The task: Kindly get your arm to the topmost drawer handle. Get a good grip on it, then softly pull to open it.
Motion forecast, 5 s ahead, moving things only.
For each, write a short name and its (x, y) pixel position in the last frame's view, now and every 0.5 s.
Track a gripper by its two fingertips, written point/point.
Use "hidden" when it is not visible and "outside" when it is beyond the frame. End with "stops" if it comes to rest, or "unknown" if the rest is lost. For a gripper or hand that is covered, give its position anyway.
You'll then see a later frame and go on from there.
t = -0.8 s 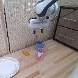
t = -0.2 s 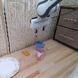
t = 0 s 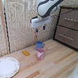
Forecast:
gripper: (44, 29)/(38, 32) (46, 27)/(40, 30) (49, 25)/(44, 30) (52, 23)/(47, 29) (54, 21)/(50, 27) (57, 20)/(53, 26) (62, 19)/(59, 26) (69, 17)/(66, 24) (74, 18)/(70, 24) (75, 19)/(71, 25) (74, 20)/(74, 21)

